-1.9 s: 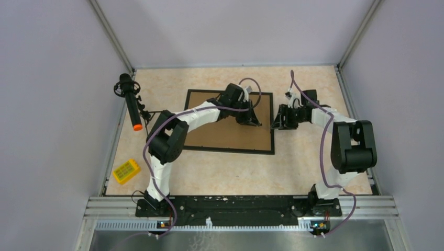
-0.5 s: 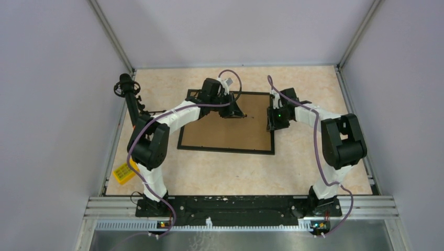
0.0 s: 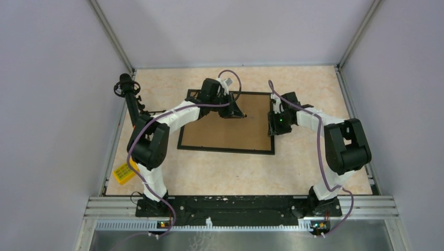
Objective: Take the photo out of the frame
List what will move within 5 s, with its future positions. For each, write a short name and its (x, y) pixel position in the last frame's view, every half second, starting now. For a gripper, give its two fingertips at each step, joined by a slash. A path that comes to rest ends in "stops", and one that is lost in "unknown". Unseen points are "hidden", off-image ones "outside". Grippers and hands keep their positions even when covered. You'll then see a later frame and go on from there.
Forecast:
robot's right gripper: (269, 135)/(276, 134) (268, 134)/(273, 134) (273, 134)/(273, 134) (273, 134)/(274, 134) (268, 136)/(273, 136) (270, 132)/(275, 133) (272, 132)/(273, 132) (270, 132)/(275, 133) (271, 134)/(273, 133) (269, 106)/(270, 104) (269, 92)/(281, 86)

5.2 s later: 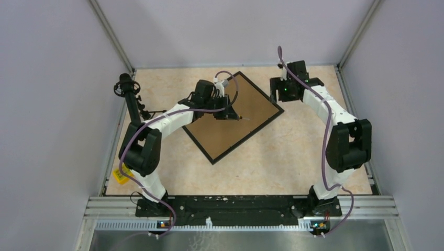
black picture frame with brown backing: (227, 115) (227, 115) (225, 118) (232, 135) (234, 139) stops
screwdriver with orange handle: (239, 117) (239, 115) (237, 113) (236, 113) (242, 106) (249, 108) (252, 111) (253, 110) stops
robot's left gripper: (237, 118)/(239, 118) (237, 116)/(238, 116) (236, 115)/(237, 115) (234, 114)/(235, 114) (241, 105)/(242, 105) (249, 110)/(250, 109) (250, 110)/(251, 110) (252, 112)/(253, 111) stops
robot's right gripper: (272, 100)/(285, 99) (271, 116)/(282, 118) (274, 112)/(276, 112) (269, 106)/(270, 106) (270, 95)/(285, 93) (269, 106)/(285, 103) (267, 119)/(277, 119) (271, 114)/(277, 114) (271, 114)/(274, 114) (270, 113)/(270, 113) (270, 114)/(270, 114)

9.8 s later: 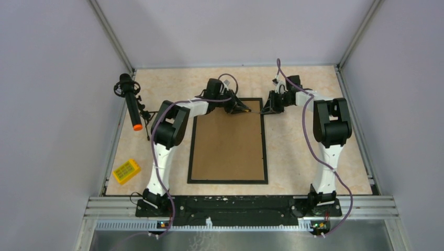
screwdriver with orange handle: (248, 110) (248, 110) (248, 110) (251, 107) (253, 106) (250, 109) (248, 112) (246, 116) (245, 119) (244, 122) (249, 130)
robot's left gripper: (247, 110)/(248, 109) (248, 110)/(249, 109) (248, 109)/(249, 108) (251, 106)/(252, 105) (255, 103)/(256, 103) (253, 111)/(255, 110) (247, 112)/(248, 111) (246, 112)/(248, 111) (243, 117)/(244, 116) (245, 119)/(246, 118) (248, 126)/(249, 125)
robot's right gripper: (261, 114)/(263, 114) (261, 114)/(263, 114) (261, 114)/(263, 114) (261, 114)/(263, 114) (261, 114)/(263, 114) (264, 113)/(270, 114) (260, 114)/(265, 115) (262, 113)/(264, 113) (262, 114)/(267, 116) (267, 124)/(273, 125) (269, 138)/(272, 139)

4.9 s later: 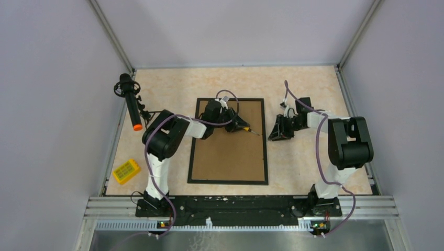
screwdriver with orange handle: (248, 130) (252, 130) (251, 128) (255, 125) (258, 125) (248, 119) (240, 116) stops
robot's left gripper: (248, 126)/(249, 125) (252, 128)/(253, 127) (252, 125)/(253, 124) (259, 119)/(261, 118) (265, 118)/(266, 118) (251, 109)/(252, 109) (244, 109)/(245, 108) (243, 108)/(244, 107) stops
robot's right gripper: (269, 138)/(272, 139) (266, 138)/(268, 139) (265, 138)/(265, 138) (264, 139)/(264, 139) (264, 138)/(264, 138) (261, 132)/(267, 132) (260, 133)/(264, 133) (257, 133)/(264, 132) (263, 132)/(263, 132) (258, 133)/(267, 133) (263, 134)/(264, 134)

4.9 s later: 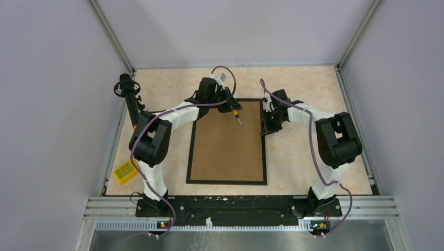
black picture frame with brown backing: (228, 140) (231, 138) (233, 137) (233, 137) (233, 137) (233, 137) (233, 137) (233, 137) (233, 135) (232, 131) (232, 125)
screwdriver with orange handle: (237, 114) (237, 114) (238, 112) (241, 106) (244, 109) (245, 117) (246, 121) (232, 114) (208, 98) (204, 94) (205, 94)
robot's left gripper: (240, 108)/(241, 107) (238, 108)/(240, 107) (242, 106)/(243, 105) (246, 95)/(246, 94) (241, 104)/(245, 103) (241, 117)/(243, 117) (243, 124)/(243, 123) (232, 113)/(233, 112) (206, 100)/(207, 99) (202, 96)/(203, 95) (202, 94)/(204, 93)
robot's right gripper: (263, 134)/(264, 134) (266, 132)/(266, 132) (264, 119)/(274, 121) (241, 117)/(249, 109) (248, 116)/(248, 116) (252, 125)/(252, 125) (252, 128)/(252, 128) (250, 136)/(254, 122) (236, 175)/(235, 162) (229, 176)/(229, 167) (225, 161)/(226, 152)

